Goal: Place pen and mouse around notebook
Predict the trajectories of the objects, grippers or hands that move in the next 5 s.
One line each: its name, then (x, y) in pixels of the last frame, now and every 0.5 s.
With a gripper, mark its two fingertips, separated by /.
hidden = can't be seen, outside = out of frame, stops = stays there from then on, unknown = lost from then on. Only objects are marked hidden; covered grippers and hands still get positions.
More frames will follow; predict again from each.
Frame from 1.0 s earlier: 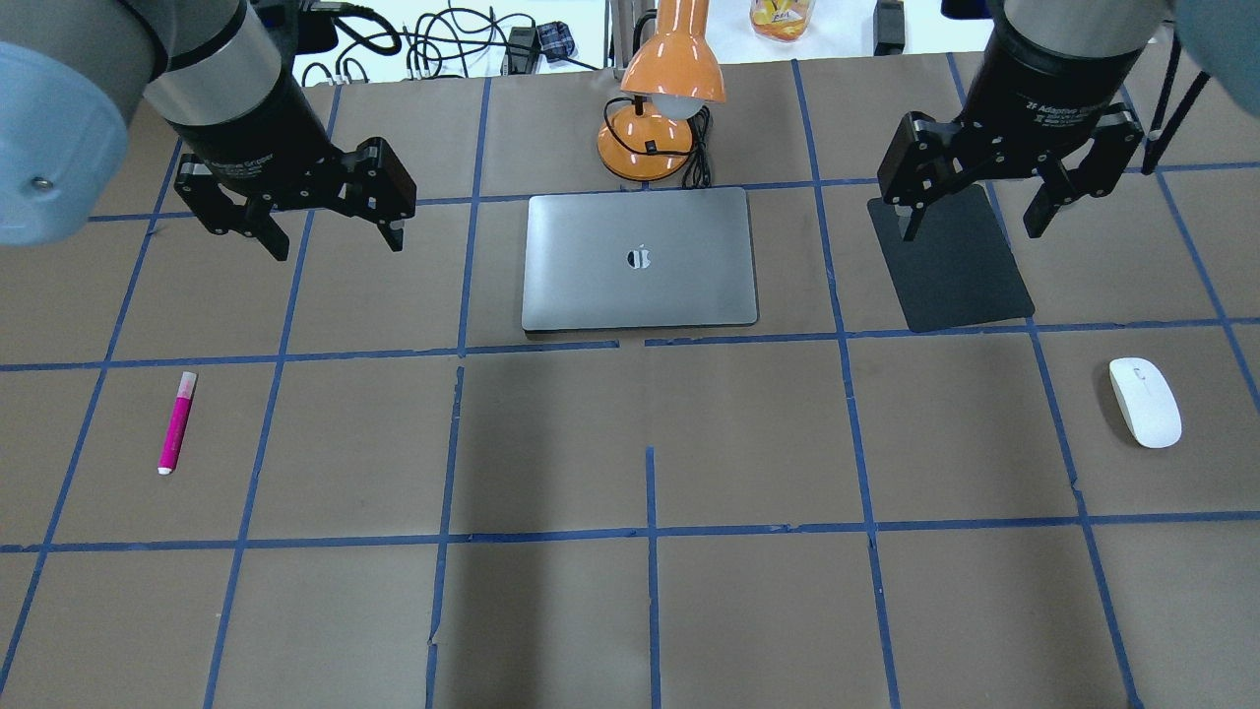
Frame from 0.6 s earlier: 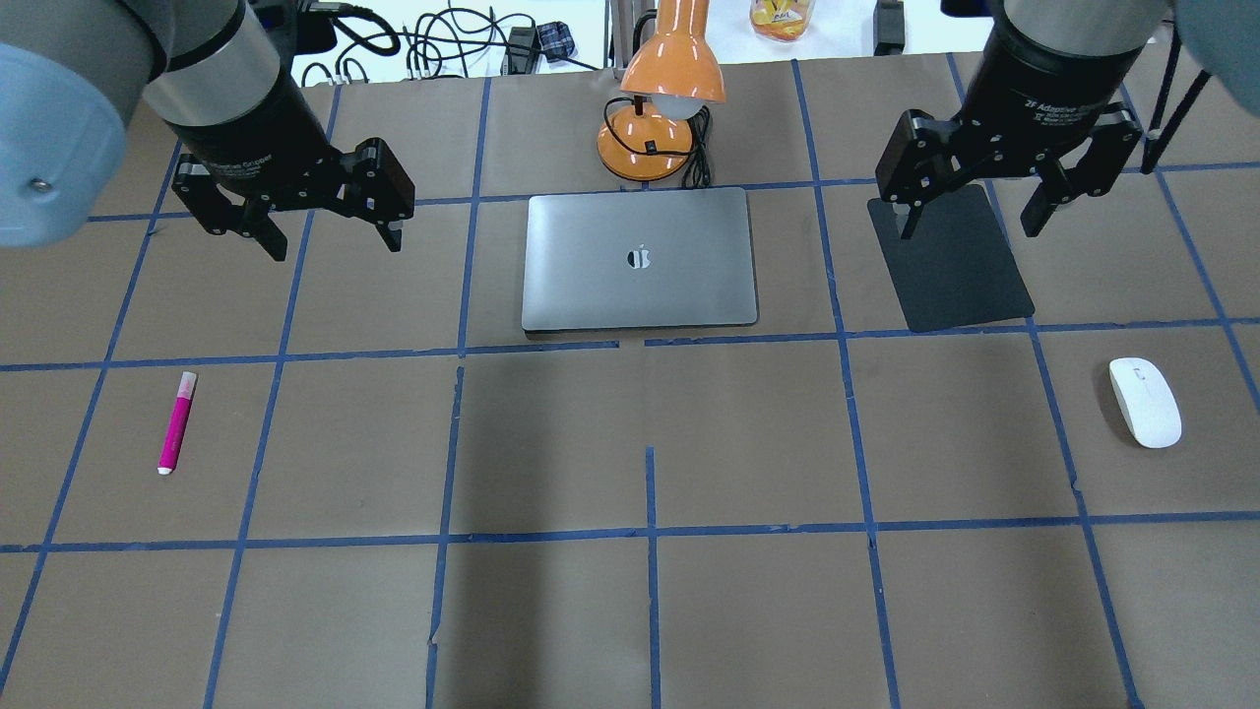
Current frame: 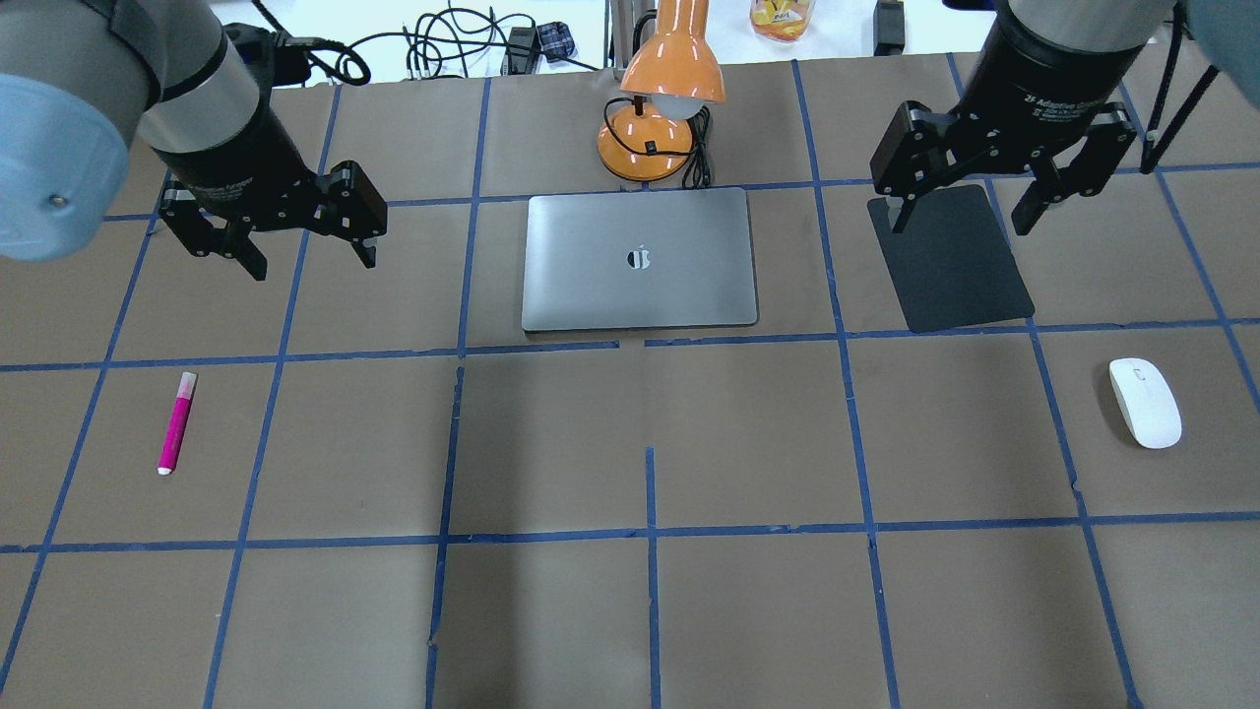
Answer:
pink marker pen: (177, 421) (177, 421) (177, 421) (177, 421) (177, 421) (204, 405) (306, 373) (463, 393) (592, 411) (638, 420) (642, 421)
white computer mouse: (1144, 402) (1144, 402) (1144, 402) (1144, 402) (1144, 402) (1144, 402) (1144, 402) (1145, 403) (1147, 403) (1143, 388) (1095, 321)
robot's left gripper: (269, 271)/(369, 260) (222, 331)/(302, 324) (161, 387)/(229, 389) (145, 413)/(210, 411) (175, 420)/(195, 419) (189, 410)/(201, 408) (306, 367)/(318, 359) (484, 381)/(492, 370) (595, 426)/(598, 414) (633, 428)/(634, 416) (641, 440)/(647, 414)
robot's right gripper: (901, 227)/(1014, 228) (1019, 193)/(1127, 203) (1151, 207)/(1249, 209) (1146, 288)/(1227, 281) (1112, 345)/(1186, 338) (1102, 366)/(1173, 359) (1100, 382)/(1170, 375) (1105, 395)/(1174, 389) (1113, 399)/(1161, 395) (1121, 390)/(1168, 386) (1110, 328)/(1160, 323)

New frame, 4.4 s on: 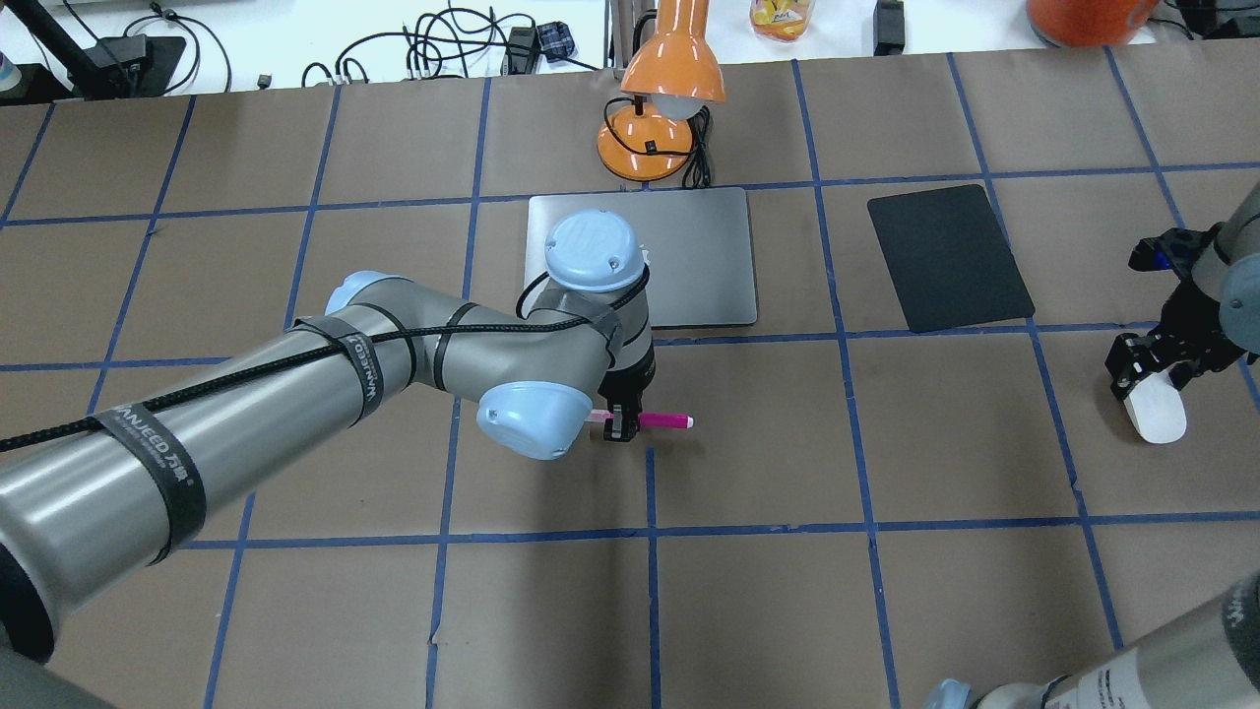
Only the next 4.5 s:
white computer mouse: (1152, 400) (1103, 333) (1055, 266) (998, 216) (949, 227) (946, 240) stops
robot's left gripper: (630, 427)/(632, 415) (643, 434)/(645, 421) (600, 443)/(646, 391) (489, 363)/(568, 324) (349, 282)/(449, 272) (335, 258)/(435, 252) (332, 253)/(431, 248) (328, 253)/(428, 248) (325, 253)/(425, 248) (308, 251)/(410, 249)
robot's right gripper: (1119, 394)/(1166, 390) (1122, 343)/(1171, 338) (1035, 259)/(1083, 251) (960, 206)/(1004, 196) (921, 228)/(963, 223) (918, 239)/(977, 232) (946, 200)/(1024, 193) (944, 192)/(1045, 193) (951, 254)/(1064, 257) (924, 272)/(1038, 275)

